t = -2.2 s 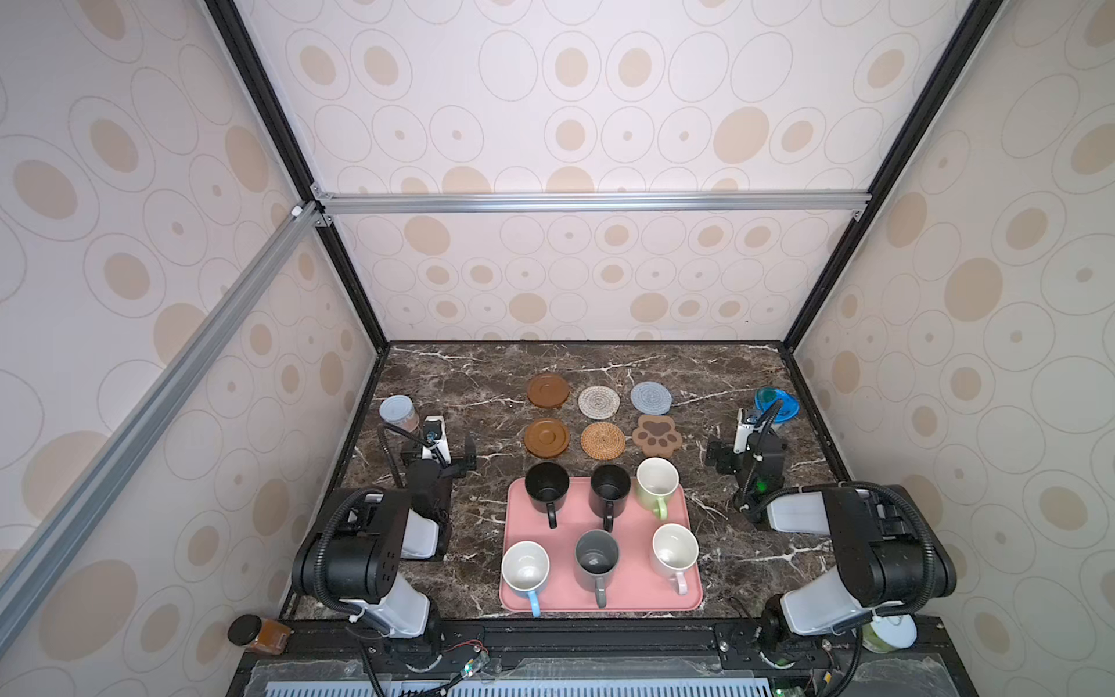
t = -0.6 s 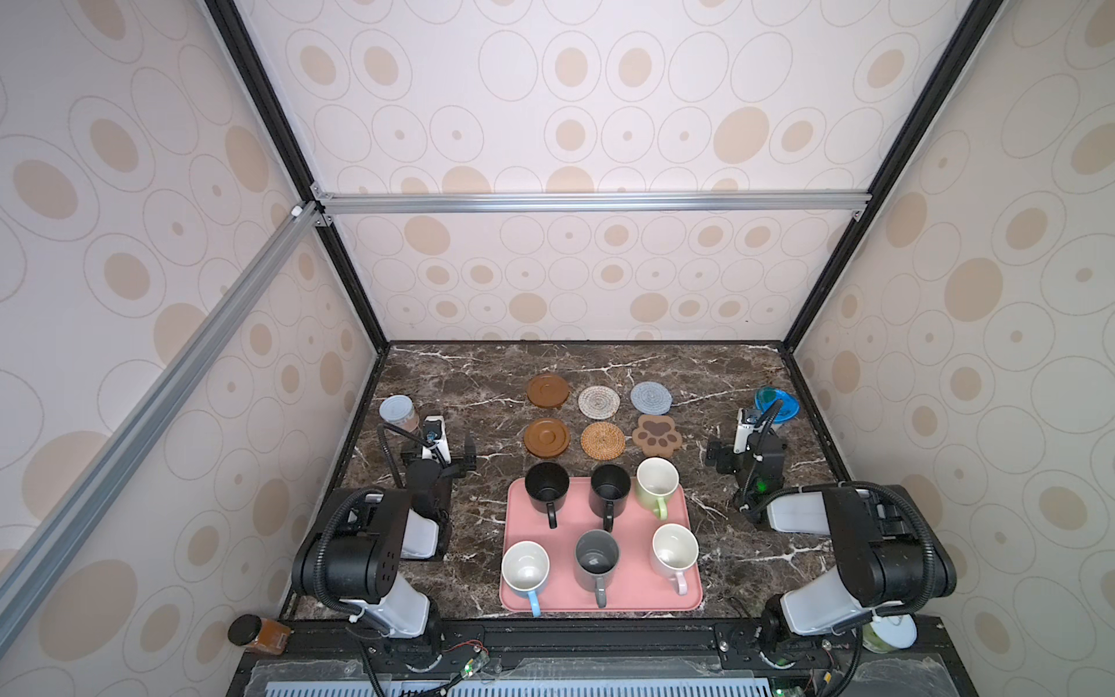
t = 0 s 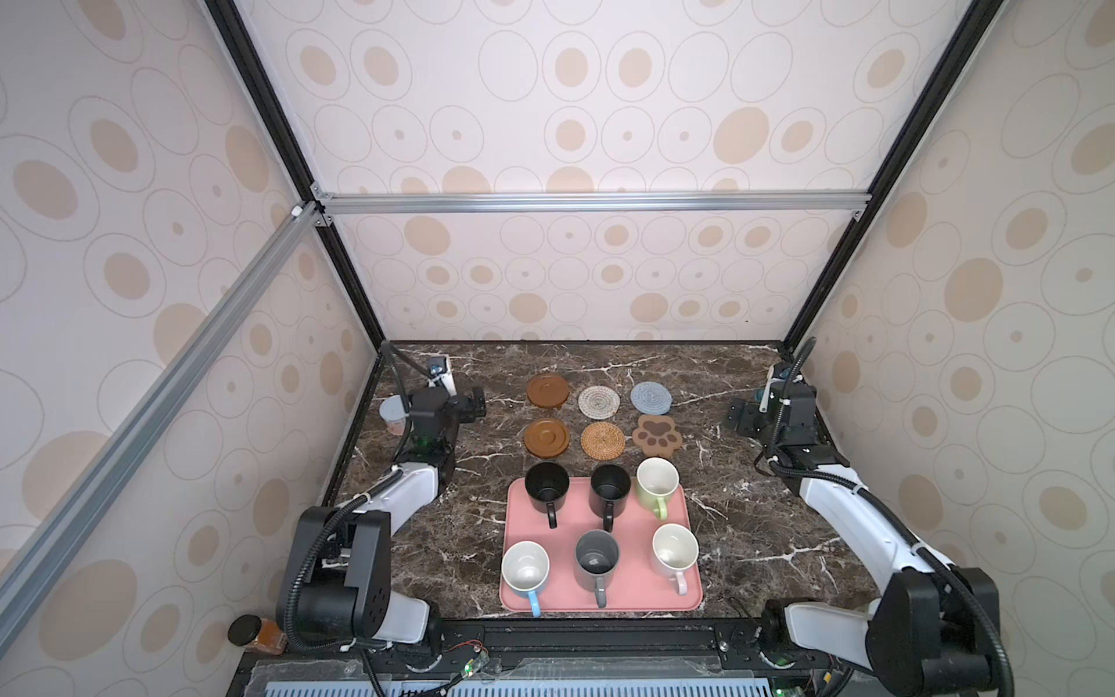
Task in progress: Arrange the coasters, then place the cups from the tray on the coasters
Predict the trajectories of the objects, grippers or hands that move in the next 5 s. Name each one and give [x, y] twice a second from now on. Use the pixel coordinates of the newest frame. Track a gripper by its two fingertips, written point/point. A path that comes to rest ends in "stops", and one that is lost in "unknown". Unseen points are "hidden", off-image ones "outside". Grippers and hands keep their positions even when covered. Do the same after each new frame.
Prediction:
light brown wooden coaster: [545, 437] [545, 437] [545, 437] [545, 437] [542, 434] [526, 427] [506, 420] [498, 418] [493, 418] [491, 416] hidden
robot's left gripper: [436, 382]/[481, 381] [521, 403]/[560, 405] [557, 431]/[594, 432] [561, 439]/[598, 439] [546, 432]/[583, 431] [525, 421]/[562, 419] [498, 413]/[535, 408] [488, 416]/[525, 410] [486, 416]/[523, 410] [516, 369]/[554, 365] [551, 383]/[586, 381]
robot's right gripper: [737, 401]/[783, 410] [723, 442]/[768, 452] [718, 452]/[761, 465] stops

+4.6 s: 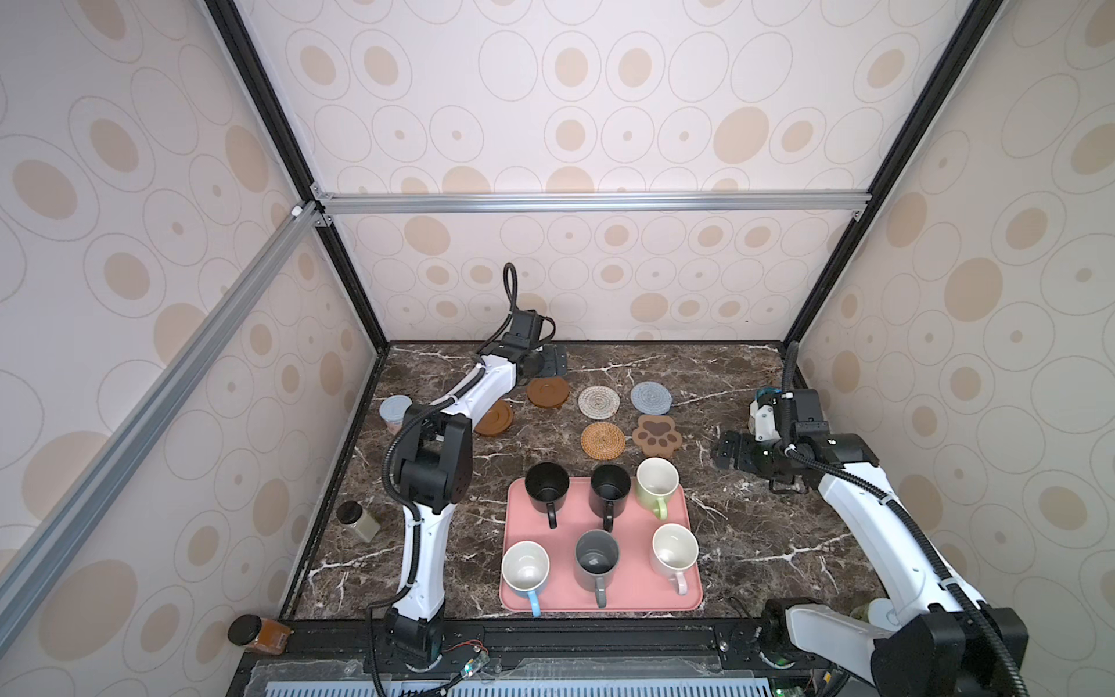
dark brown wooden coaster: [547, 390] [547, 391] [547, 394] [545, 401] [544, 408] stops
robot's left gripper: [529, 365]/[566, 362] [551, 385]/[586, 383] [552, 389]/[587, 386] [551, 402]/[587, 401] [550, 413]/[587, 412] [550, 413]/[586, 413] [550, 415]/[586, 415] [554, 400]/[591, 399] [561, 395]/[598, 395] [587, 405]/[625, 408] [613, 418]/[650, 425]

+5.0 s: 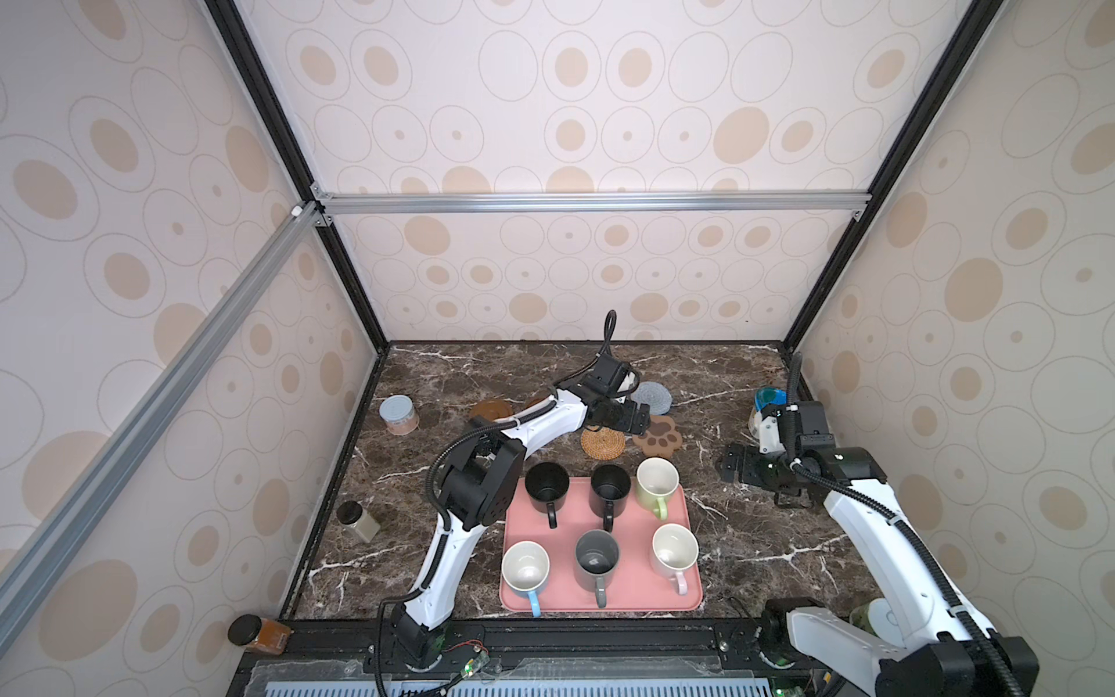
tan woven coaster: [603, 441] [604, 441] [608, 439] [621, 431] [634, 424] [643, 418] stops
paw-shaped cork coaster: [657, 436] [657, 436] [659, 435] [669, 434] [679, 433] stops
robot's left gripper: [614, 418]/[651, 425] [612, 429]/[648, 436] [615, 435]/[651, 440] [647, 417]/[681, 419] [650, 414]/[684, 415] [638, 404]/[674, 410] [604, 380]/[640, 383] [603, 388]/[638, 392] [604, 393]/[638, 396] [595, 406]/[630, 411] [600, 412]/[635, 418]

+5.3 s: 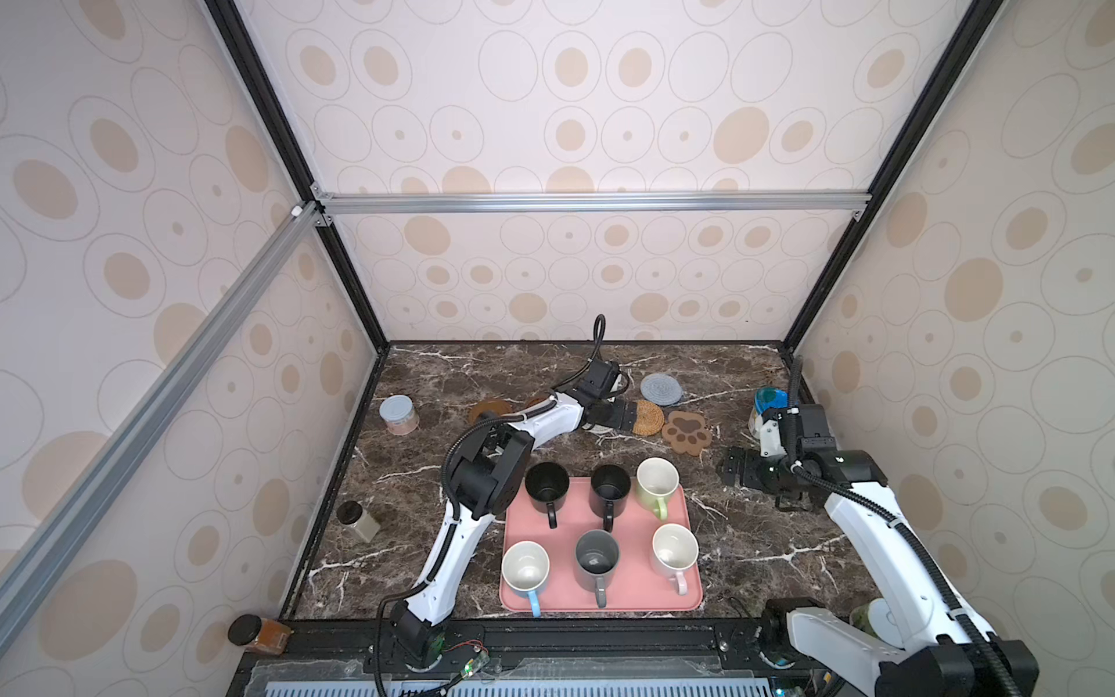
robot's left gripper: [602, 413]/[638, 420] [601, 413]/[637, 420] [598, 414]/[634, 421] [598, 410]/[635, 416] [596, 400]/[634, 406] [578, 410]/[617, 413] [574, 415]/[612, 416] stops
robot's right gripper: [719, 466]/[762, 478] [719, 466]/[762, 478] [719, 467]/[763, 478] [719, 463]/[764, 474] [712, 450]/[754, 461] [693, 432]/[730, 444] [672, 425]/[702, 441] [655, 430]/[682, 446] [646, 432]/[673, 449] [648, 430]/[676, 446] [653, 434]/[683, 449]

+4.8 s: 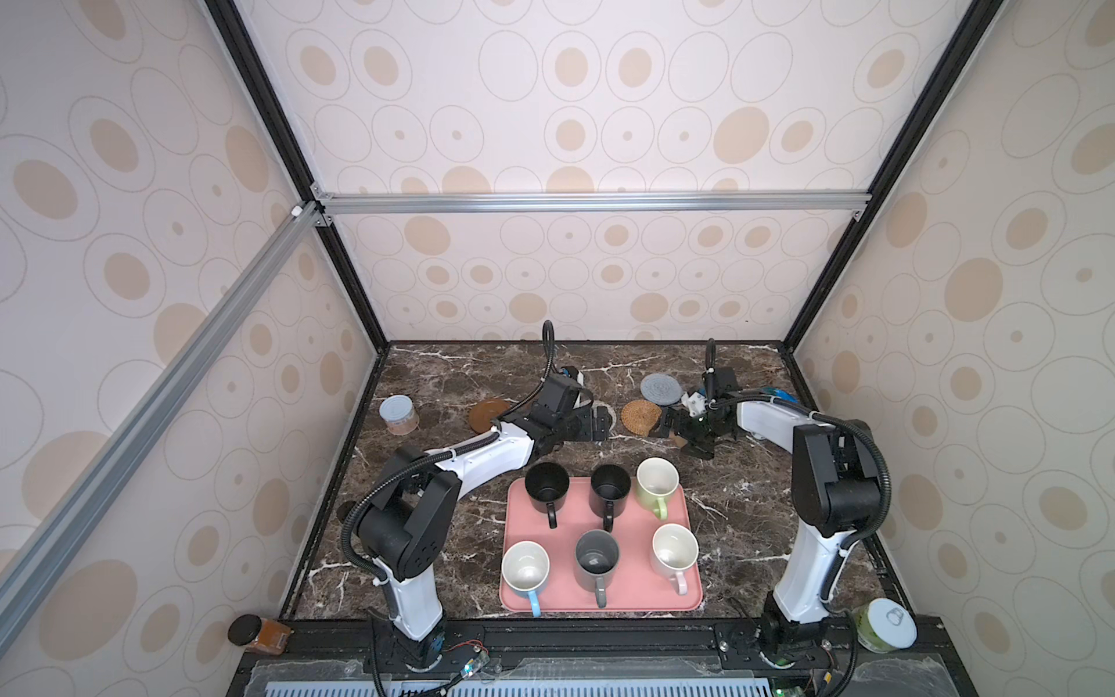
robot's left gripper: [571, 420]/[610, 420] [570, 422]/[609, 422] [569, 421]/[608, 420] [531, 413]/[569, 406] [508, 408]/[545, 402] [497, 408]/[526, 407] [496, 414]/[513, 413] [493, 414]/[505, 414] [482, 412]/[495, 412] [486, 407]/[512, 409] [531, 397]/[556, 401]
robot's right gripper: [651, 432]/[680, 448] [656, 435]/[688, 450] [657, 433]/[688, 448] [654, 424]/[682, 440] [660, 414]/[690, 429] [669, 416]/[700, 431] [670, 421]/[701, 435] [670, 423]/[702, 438] stops

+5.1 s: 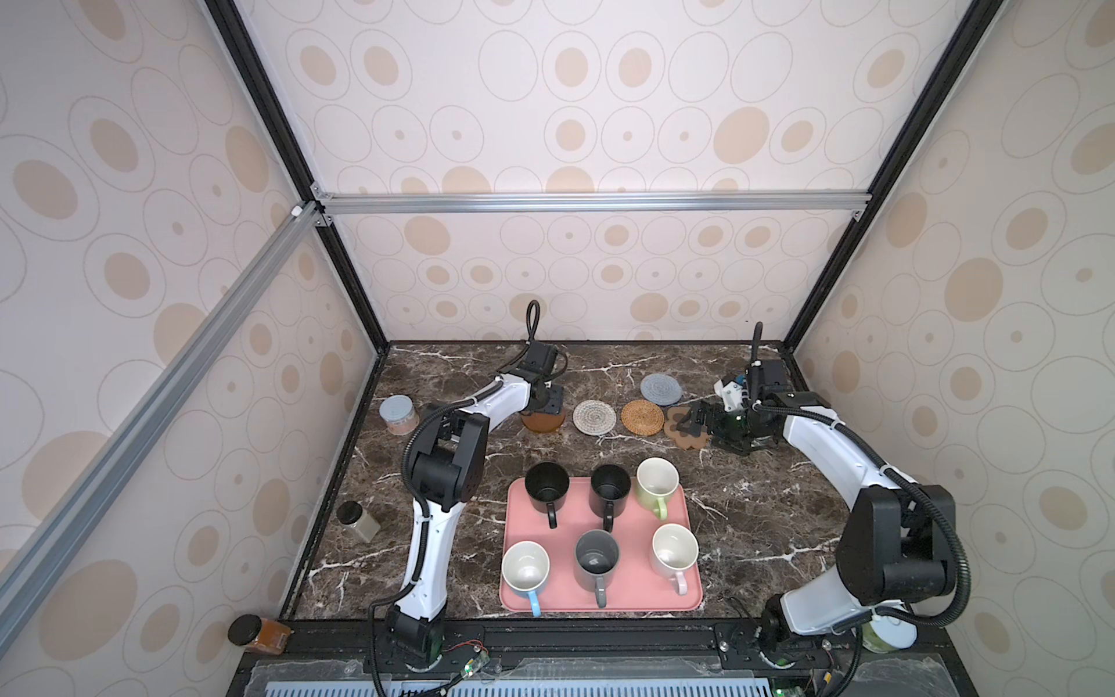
robot's left gripper: [534, 401]/[558, 404] [533, 405]/[559, 406] [520, 412]/[546, 413] [514, 412]/[542, 413] [513, 413]/[541, 415] [563, 372]/[592, 376] [602, 407]/[629, 413] [588, 410]/[616, 416] [578, 405]/[605, 410] [583, 404]/[611, 407] [588, 405]/[616, 407]

